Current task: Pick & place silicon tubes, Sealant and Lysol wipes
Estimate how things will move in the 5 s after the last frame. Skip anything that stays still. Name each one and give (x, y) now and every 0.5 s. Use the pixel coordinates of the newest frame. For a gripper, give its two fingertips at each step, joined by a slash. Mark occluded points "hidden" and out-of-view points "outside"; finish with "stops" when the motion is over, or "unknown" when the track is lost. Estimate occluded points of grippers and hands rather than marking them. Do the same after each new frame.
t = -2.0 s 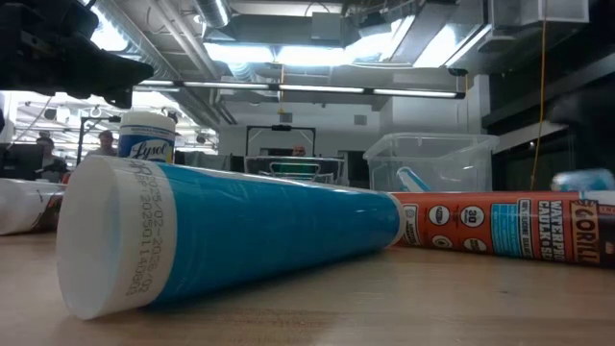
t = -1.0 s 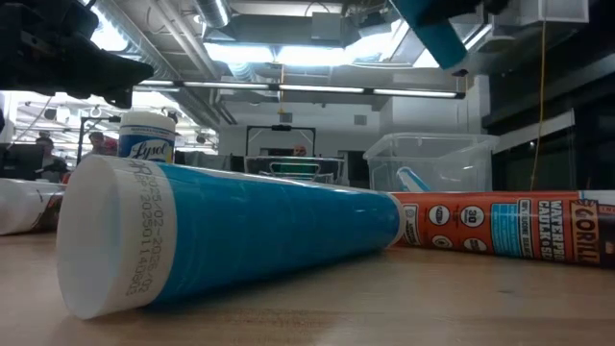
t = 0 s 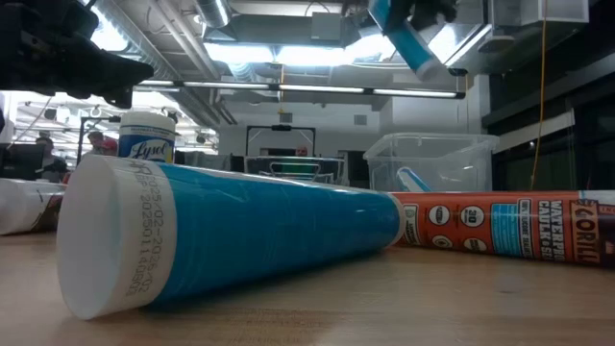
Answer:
blue silicone tube with white ends: (406, 40) (426, 75) (430, 100) (432, 118) (439, 127) (441, 134) (441, 146) (440, 171) (438, 190) stops
robot's right gripper: (385, 34)/(400, 38) (401, 78)/(419, 81) (409, 101)/(428, 105) (412, 129)/(433, 130) (422, 136)/(443, 136) (423, 147)/(444, 146) (420, 148)/(452, 146) (416, 147)/(448, 146) (382, 122)/(412, 127) (345, 80)/(369, 90) (325, 47)/(341, 63)

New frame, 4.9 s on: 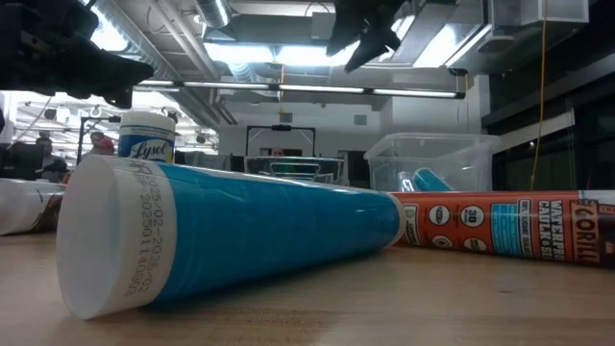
blue silicone tube with white ends: (227, 233) (227, 233) (227, 233) (227, 233) (227, 232) (231, 231) (234, 229) (215, 199) (244, 97) (279, 36) (314, 34)
robot's right gripper: (326, 54)/(344, 68) (326, 7)/(331, 32) (341, 25)/(315, 53) (360, 123)/(308, 125) (390, 185)/(320, 176) (392, 223)/(321, 210) (383, 228)/(337, 220) (358, 168)/(316, 165) (295, 48)/(279, 49) (348, 37)/(337, 34) (364, 32)/(363, 30)

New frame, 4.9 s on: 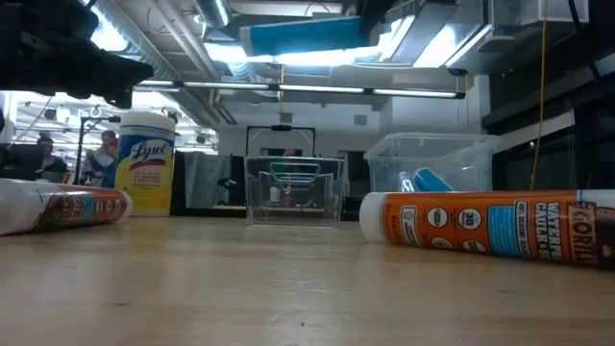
blue silicone tube with white ends: (310, 36) (342, 37) (376, 80) (410, 122) (429, 152) (429, 166) (430, 180) stops
robot's right gripper: (362, 34)/(359, 31) (376, 27)/(385, 27) (402, 76)/(414, 72) (424, 119)/(446, 119) (425, 150)/(450, 151) (423, 151)/(450, 154) (413, 149)/(442, 154) (388, 128)/(415, 138) (361, 81)/(382, 95) (343, 44)/(358, 61) (341, 39)/(354, 58)

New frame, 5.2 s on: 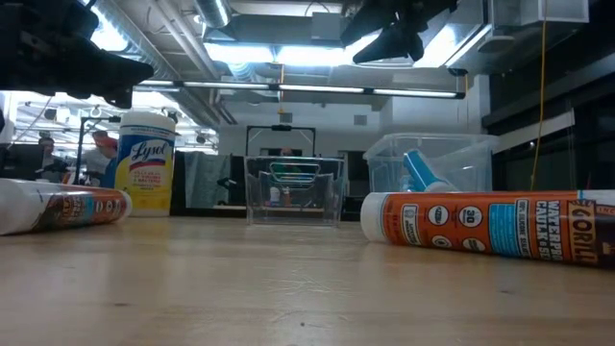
robot's right gripper: (340, 37)/(353, 58) (340, 19)/(346, 49) outside outside outside outside outside outside/(402, 0) (433, 1)/(426, 23) outside/(452, 5) outside

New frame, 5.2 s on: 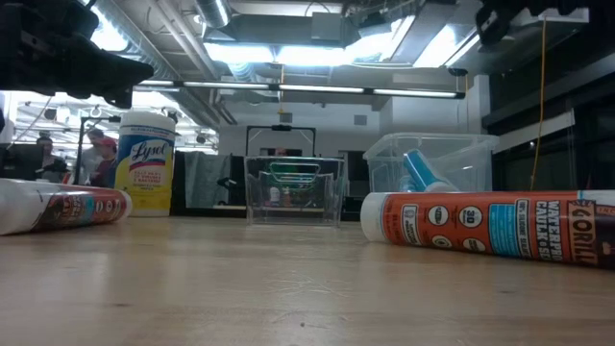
robot's right gripper: outside outside (530, 3)/(529, 4) (547, 29)/(545, 30) (532, 41)/(531, 42) (514, 39)/(514, 39) (538, 24)/(538, 25) (540, 49)/(540, 49) (519, 65)/(514, 68) (503, 73)/(500, 76) (501, 75)/(497, 78)

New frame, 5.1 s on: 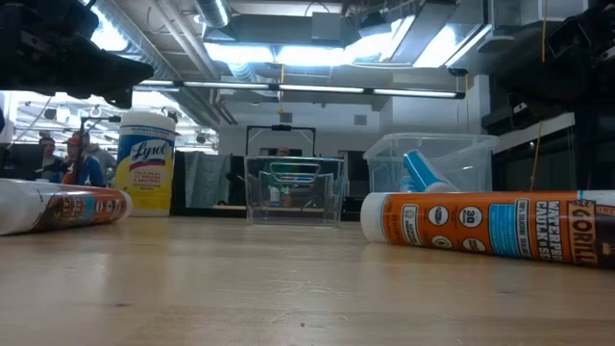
robot's left gripper: (151, 71)/(151, 71) (151, 72)/(151, 71) (151, 71)/(151, 71) (153, 42)/(153, 41) outside outside outside outside (179, 46)/(191, 7) (116, 106)/(150, 94) (74, 142)/(116, 143)

